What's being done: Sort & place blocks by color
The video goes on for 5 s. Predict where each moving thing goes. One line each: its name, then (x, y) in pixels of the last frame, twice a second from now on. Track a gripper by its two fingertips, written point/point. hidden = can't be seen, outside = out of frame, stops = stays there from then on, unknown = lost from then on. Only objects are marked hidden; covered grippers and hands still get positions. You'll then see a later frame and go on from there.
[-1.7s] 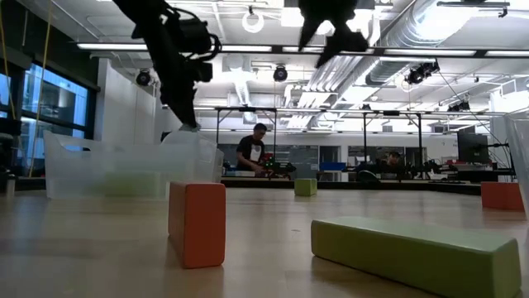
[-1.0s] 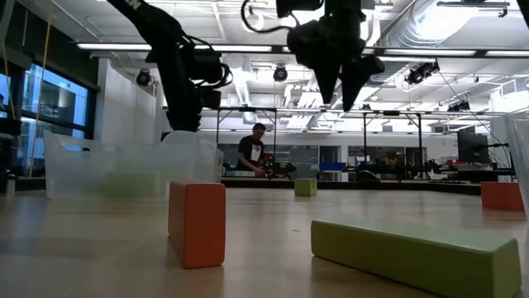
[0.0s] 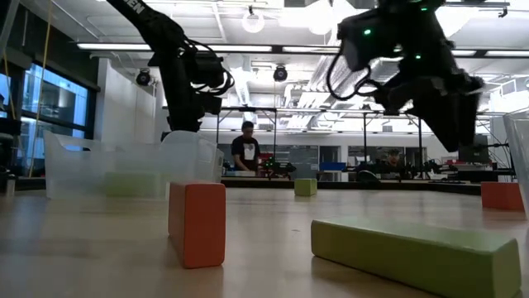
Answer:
red block: (503, 196) (503, 196) (503, 196) (503, 196) (494, 190) (481, 168) (479, 134) (478, 100) hidden hidden hidden
robot's left gripper: (193, 157)/(193, 157) (191, 158)/(192, 158) (191, 158)/(192, 158) (191, 156)/(193, 156) (191, 156)/(193, 156) (192, 156)/(193, 156) (192, 156)/(193, 156) (199, 136)/(201, 134) (219, 114)/(221, 110) (245, 89)/(250, 81) (248, 80)/(255, 68)
robot's right gripper: (454, 151)/(468, 146) (463, 159)/(491, 160) (476, 172)/(507, 173) (480, 191)/(512, 188) (496, 202)/(511, 200) (441, 164)/(455, 165) (403, 115)/(416, 118) (438, 103)/(454, 108) outside outside outside

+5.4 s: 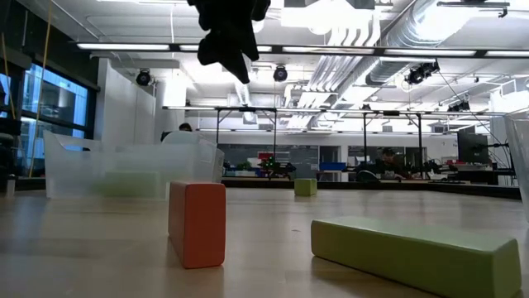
robot's left gripper: (248, 75)/(255, 61) (246, 67)/(252, 49) (237, 72)/(244, 52) (194, 81)/(200, 60) (141, 77)/(131, 61) (103, 55)/(82, 43) (78, 48)/(61, 31) (71, 59)/(54, 42) stops
robot's right gripper: outside outside outside outside outside outside outside outside outside outside/(323, 41) (325, 52)/(385, 102)

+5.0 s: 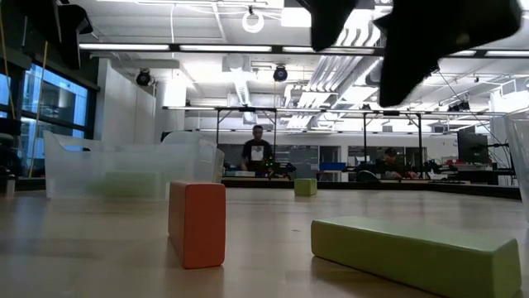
long green block: (415, 256) (415, 256) (410, 249) (387, 216) (363, 184) (312, 138) (222, 73) (187, 44) (180, 24) (180, 25) (181, 30)
robot's left gripper: (72, 62)/(55, 45) (75, 63)/(60, 47) (76, 63)/(60, 47) (76, 63)/(60, 47) (76, 63)/(60, 47) (86, 53)/(71, 29) (109, 35)/outside (138, 35)/(148, 2) (158, 33)/outside (178, 35)/(190, 9) (182, 30)/(187, 19)
robot's right gripper: (325, 52)/(385, 102) (361, 145)/(428, 181) (391, 232)/(460, 249) (452, 294)/outside (453, 269)/(488, 275) (281, 110)/(313, 132) (212, 54)/(230, 69) (187, 44)/(199, 54) (183, 27)/(192, 35) (184, 29)/(192, 37) (186, 34)/(194, 41)

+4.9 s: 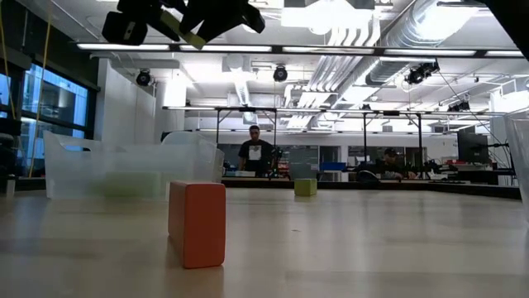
long green block: (182, 29) (177, 35) (172, 42) (146, 74) (129, 118) (118, 152) (113, 169) (112, 181) (112, 186) stops
robot's left gripper: (181, 30)/(188, 17) (188, 28)/(188, 27) (186, 34)/(186, 34) (155, 67)/(155, 67) (141, 116)/(141, 116) (128, 153)/(128, 153) (121, 165)/(121, 165) (120, 164)/(120, 166) (112, 152)/(112, 154) (132, 93)/(132, 90) (118, 31)/(117, 24)
robot's right gripper: (186, 34)/(194, 41) (187, 35)/(195, 42) (189, 37)/(196, 44) (193, 43)/(204, 52) (218, 36)/(229, 47) (227, 43)/(237, 52) (244, 53)/(253, 60) (270, 61)/(280, 67) (276, 34)/(291, 46) outside/(286, 4) outside

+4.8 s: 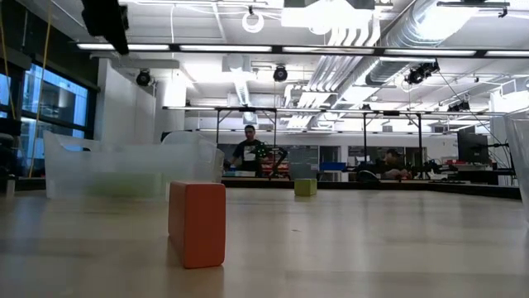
red block: (197, 224) (197, 224) (197, 224) (198, 224) (201, 202) (243, 144) (305, 85) (316, 75) (327, 68) (410, 61) (497, 61)
robot's left gripper: (126, 51)/(125, 45) (113, 18)/(111, 10) stops
robot's right gripper: outside outside/(243, 16) (150, 100)/(228, 135) (161, 201)/(239, 218) (204, 222)/(218, 224) (216, 137)/(228, 141) (315, 94)/(322, 95) (321, 86)/(325, 87) (318, 75)/(320, 75) (412, 69)/(413, 69) (522, 66)/(523, 67)

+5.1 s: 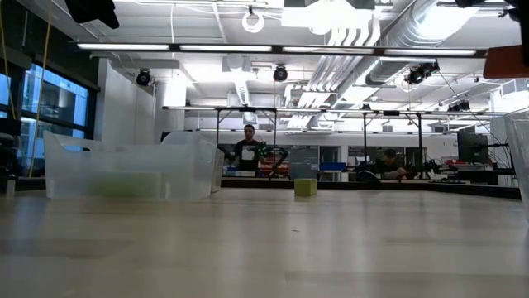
robot's left gripper: (114, 19)/(113, 12) (114, 19)/(113, 12) (117, 21)/(115, 13) (117, 21)/(115, 13) (116, 21)/(115, 13) (116, 21)/(115, 13) (121, 24)/(120, 17) (127, 35)/(128, 24) (112, 42)/(113, 25) (51, 75)/(53, 59) outside
robot's right gripper: outside outside outside outside outside outside outside outside outside (439, 49)/(454, 58) (402, 69)/(414, 76)

